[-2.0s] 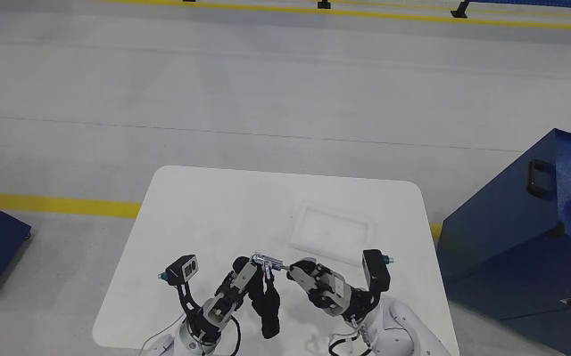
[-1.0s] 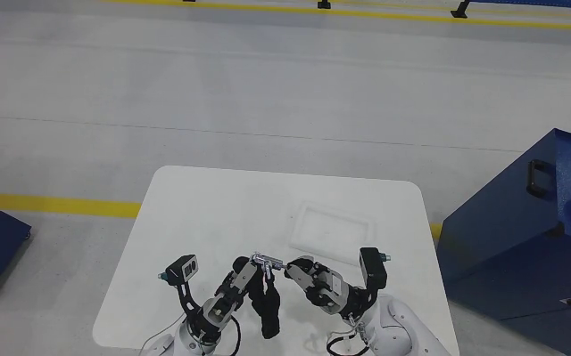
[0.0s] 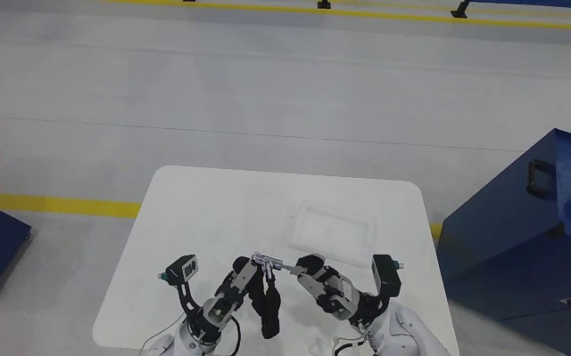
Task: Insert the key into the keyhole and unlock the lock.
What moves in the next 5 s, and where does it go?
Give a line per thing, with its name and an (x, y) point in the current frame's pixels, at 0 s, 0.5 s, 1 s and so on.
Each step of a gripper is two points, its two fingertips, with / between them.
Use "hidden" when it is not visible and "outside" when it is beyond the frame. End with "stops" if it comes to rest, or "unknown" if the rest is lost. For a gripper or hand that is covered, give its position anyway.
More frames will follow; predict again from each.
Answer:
robot's right gripper: (299, 279)/(299, 261) (307, 274)/(307, 273) (304, 273)/(304, 272) (299, 270)/(299, 269) (295, 268)/(295, 267) (297, 277)/(296, 259) (303, 283)/(302, 259) (304, 273)/(304, 273) (307, 282)/(306, 266) (309, 277)/(309, 276) (311, 276)/(311, 276)

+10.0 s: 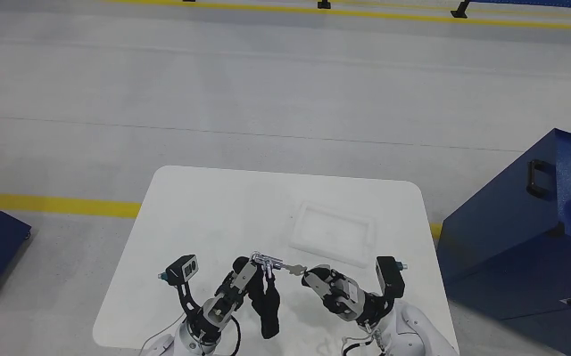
robot's right gripper: (305, 274)/(305, 274) (304, 274)/(304, 273) (304, 273)/(304, 273) (316, 275)/(316, 273) (309, 273)/(310, 258) (305, 272)/(305, 263) (308, 276)/(307, 268) (305, 278)/(305, 271) (302, 274)/(302, 268) stops

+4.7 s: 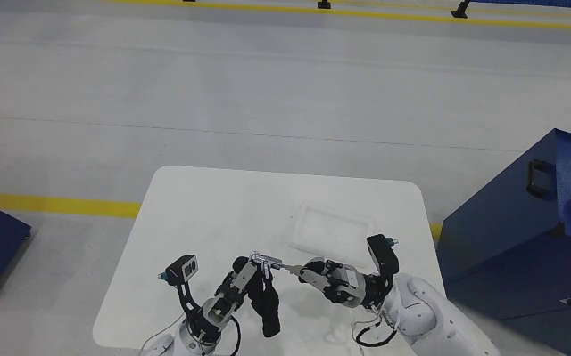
robot's right gripper: (300, 272)/(300, 272) (301, 272)/(301, 272) (307, 276)/(307, 276) (312, 284)/(306, 275) (311, 284)/(307, 278) (306, 277)/(303, 271) (299, 272)/(298, 272) (300, 270)/(300, 269) (300, 270)/(300, 270) (294, 274)/(294, 274) (297, 276)/(297, 276)

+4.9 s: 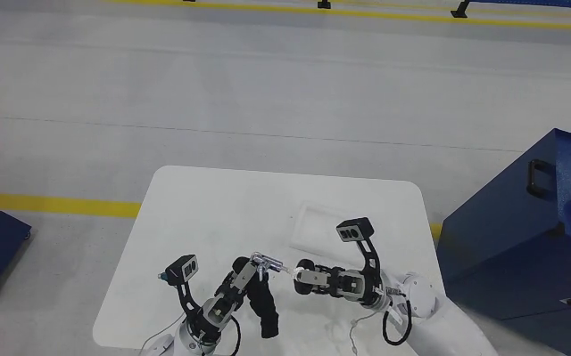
robot's right gripper: (297, 275)/(297, 275) (299, 277)/(298, 277) (302, 274)/(301, 274) (302, 275)/(302, 275) (302, 274)/(302, 274) (301, 273)/(301, 273) (302, 273)/(302, 273) (326, 258)/(288, 292) (365, 259)/(308, 288) (404, 266)/(339, 266) (404, 266)/(339, 266)

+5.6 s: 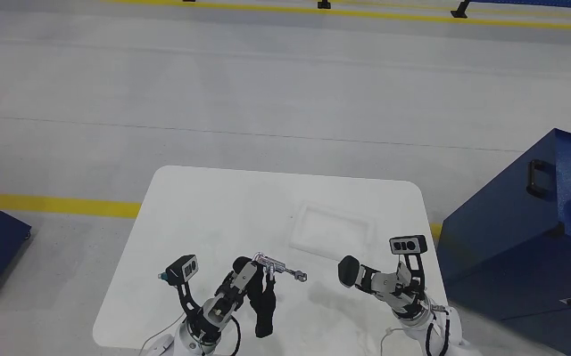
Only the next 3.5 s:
silver key: (296, 274) (296, 274) (287, 257) (277, 242) (272, 228) (261, 214) (256, 212) (253, 211)
black-sleeved chain lock: (262, 293) (262, 293) (263, 279) (266, 275) (274, 273) (272, 264) (260, 261) (252, 259)
robot's left gripper: (255, 260)/(255, 261) (255, 260)/(255, 261) (254, 248)/(255, 249) (265, 250)/(267, 251) (272, 244)/(274, 245) (239, 219)/(240, 220) (220, 215)/(221, 216) (213, 214)/(214, 214)

